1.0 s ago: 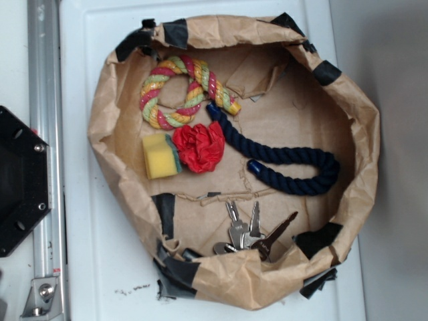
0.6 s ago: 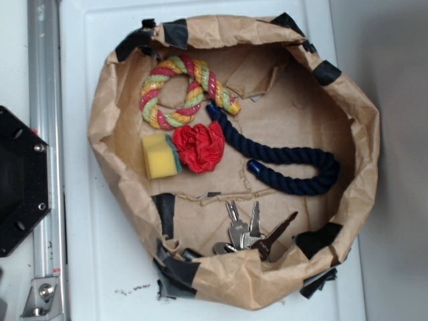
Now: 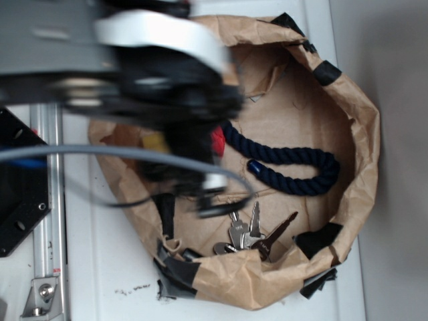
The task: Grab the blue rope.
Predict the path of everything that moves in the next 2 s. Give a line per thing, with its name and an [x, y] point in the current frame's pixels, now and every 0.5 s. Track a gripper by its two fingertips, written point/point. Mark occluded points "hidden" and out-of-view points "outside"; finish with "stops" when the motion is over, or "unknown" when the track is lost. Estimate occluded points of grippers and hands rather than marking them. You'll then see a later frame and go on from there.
dark blue rope: [282, 159] [282, 159] [282, 159] [280, 156] [276, 151]
black robot gripper: [195, 75]/[186, 139] [286, 91]/[273, 151] [297, 141]/[285, 197] [294, 162]/[286, 204] [284, 165]/[279, 186]

